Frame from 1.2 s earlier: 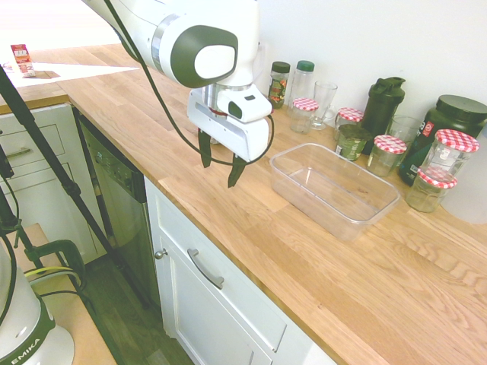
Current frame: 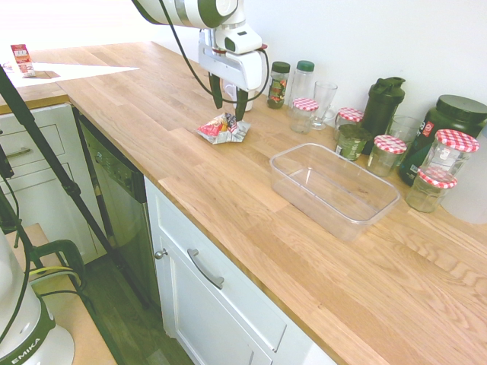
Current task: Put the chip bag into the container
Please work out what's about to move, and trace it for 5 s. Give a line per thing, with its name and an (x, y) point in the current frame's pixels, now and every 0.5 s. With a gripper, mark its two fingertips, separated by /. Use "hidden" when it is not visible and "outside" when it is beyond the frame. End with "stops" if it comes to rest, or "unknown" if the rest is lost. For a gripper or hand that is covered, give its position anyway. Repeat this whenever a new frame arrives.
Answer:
crumpled chip bag: (224, 129) (224, 129) (224, 129) (221, 130) (217, 130) (218, 131) (220, 132) (218, 128) (216, 107) (260, 109) (314, 122)
gripper: (240, 118)/(221, 106) (252, 114)/(234, 103) (261, 123)/(244, 112) (261, 133)/(244, 122) (249, 134)/(233, 123) (247, 134)/(236, 126) (245, 133)/(241, 131) (237, 124)/(237, 124) (234, 95)/(234, 95) (270, 78)/(270, 78) (335, 97)/(335, 97)

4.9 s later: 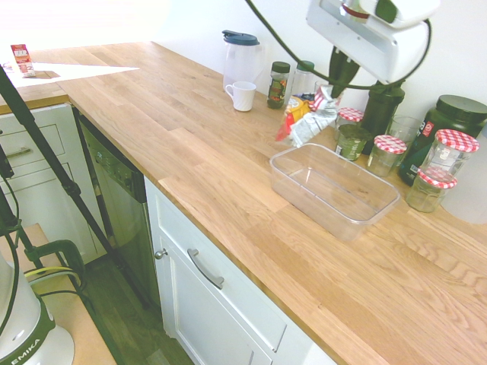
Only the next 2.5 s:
crumpled chip bag: (308, 119) (346, 141) (352, 165) (353, 176) (355, 187) (361, 190)
gripper: (326, 92)/(326, 92) (375, 119)/(375, 119) (380, 146)/(380, 146) (381, 158)/(381, 158) (382, 166)/(382, 166) (387, 172)/(387, 172)

